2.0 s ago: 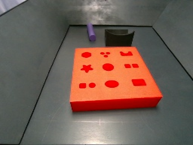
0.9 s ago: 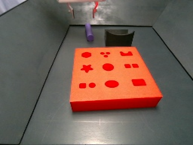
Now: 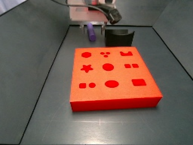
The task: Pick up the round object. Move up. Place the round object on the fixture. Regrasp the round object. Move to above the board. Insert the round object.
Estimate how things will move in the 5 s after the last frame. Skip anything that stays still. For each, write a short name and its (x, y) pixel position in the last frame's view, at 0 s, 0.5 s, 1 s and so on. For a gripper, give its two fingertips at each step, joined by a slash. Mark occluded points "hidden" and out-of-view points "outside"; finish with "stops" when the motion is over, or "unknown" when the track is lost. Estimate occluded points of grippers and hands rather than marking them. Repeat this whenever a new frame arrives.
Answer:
purple cylinder: (91, 32) (91, 32) (91, 32) (90, 33) (91, 31) (91, 23) (91, 14) (90, 7) hidden hidden hidden
gripper: (101, 34)/(85, 34) (100, 38)/(84, 38) (95, 38)/(88, 38) (95, 38)/(88, 38) (96, 37)/(88, 37) (95, 29)/(87, 29) (96, 20)/(88, 20) (95, 7)/(87, 7) outside outside outside

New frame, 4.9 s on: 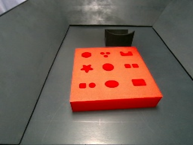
purple cylinder: hidden hidden (121, 5) (121, 8) (120, 11) (119, 18) (118, 29) (117, 31) stops
gripper: outside (124, 1)/(114, 1) (129, 6)/(119, 7) (129, 6)/(119, 6) (130, 6)/(119, 5) (128, 18)/(118, 18) (126, 31)/(117, 31) (134, 25)/(113, 24) (138, 7)/(115, 6) outside outside

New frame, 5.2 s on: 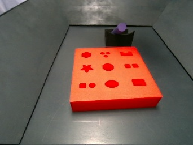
purple cylinder: (117, 31) (117, 31) (117, 31) (117, 31) (117, 31) (117, 31) (117, 31) (120, 22) (122, 13) (124, 6) hidden
gripper: outside outside outside outside outside outside (133, 17)/(113, 17) (128, 29)/(116, 29) (129, 18)/(120, 17) outside outside

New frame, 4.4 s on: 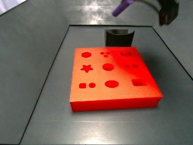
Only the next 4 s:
purple cylinder: (124, 6) hidden hidden (112, 0) (101, 1) (96, 2) (101, 10) (109, 19) (113, 34)
gripper: (131, 3)/(122, 2) outside outside outside outside outside outside (121, 4)/(104, 3) (122, 26)/(107, 25)

